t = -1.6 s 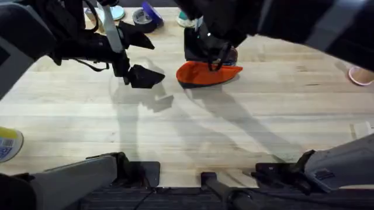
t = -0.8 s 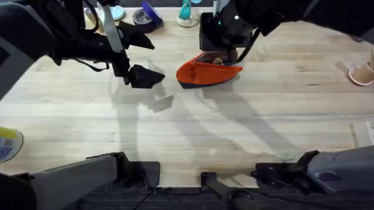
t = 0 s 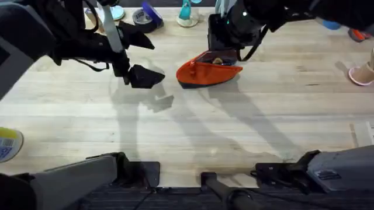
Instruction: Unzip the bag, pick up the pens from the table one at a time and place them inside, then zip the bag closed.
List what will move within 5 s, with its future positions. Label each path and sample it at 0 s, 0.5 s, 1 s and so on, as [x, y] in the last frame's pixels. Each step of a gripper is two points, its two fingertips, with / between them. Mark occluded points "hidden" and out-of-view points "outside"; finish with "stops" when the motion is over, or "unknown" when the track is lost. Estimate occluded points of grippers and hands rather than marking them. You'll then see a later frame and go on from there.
orange zippered pouch: [210, 69] [210, 69] [210, 69] [210, 69] [210, 69] [210, 68] [210, 68] [210, 67] [213, 66] [215, 66] [217, 65]
robot's right gripper: [220, 48]/[220, 48] [204, 49]/[237, 46] [185, 71]/[219, 68] [182, 74]/[216, 72] [180, 74]/[211, 73] [179, 71]/[207, 70] [178, 71]/[204, 69] [182, 68]/[201, 67] [190, 68]/[193, 67] [192, 69]/[192, 69] [195, 68]/[195, 68]

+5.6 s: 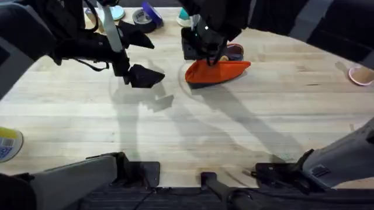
robot's left gripper: [154, 48]/[164, 72] [158, 44]/[168, 69] [163, 40]/[171, 66] [174, 48]/[179, 69] [191, 57]/[194, 74] [195, 57]/[196, 73] [195, 66]/[195, 66] stops
robot's right gripper: [196, 56]/[196, 56] [197, 58]/[197, 58] [199, 59]/[199, 59] [199, 59]/[199, 59] [199, 59]/[199, 59] [199, 59]/[199, 59] [199, 59]/[199, 59] [200, 61]/[200, 61] [209, 64]/[209, 64] [220, 63]/[220, 63] [226, 60]/[226, 60]

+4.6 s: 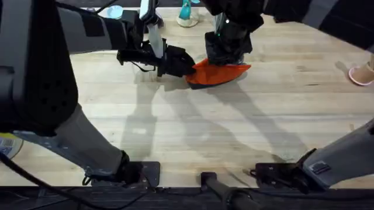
robot's right gripper: [221, 63]/[221, 63] [227, 59]/[227, 59] [236, 59]/[236, 59] [242, 58]/[242, 58] [251, 59]/[251, 59] [260, 55]/[260, 55] [268, 53]/[268, 53] [276, 53]/[277, 53] [290, 52]/[290, 52] stops

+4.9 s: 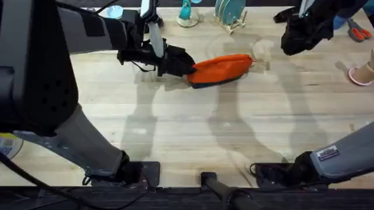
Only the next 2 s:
robot's left gripper: [196, 66]/[196, 66] [196, 66]/[196, 66] [196, 66]/[196, 66] [195, 62]/[196, 70] [187, 57]/[195, 71]
robot's right gripper: [289, 52]/[290, 52] [273, 52]/[304, 53] [258, 29]/[292, 26] [252, 27]/[289, 21] [252, 25]/[289, 20]

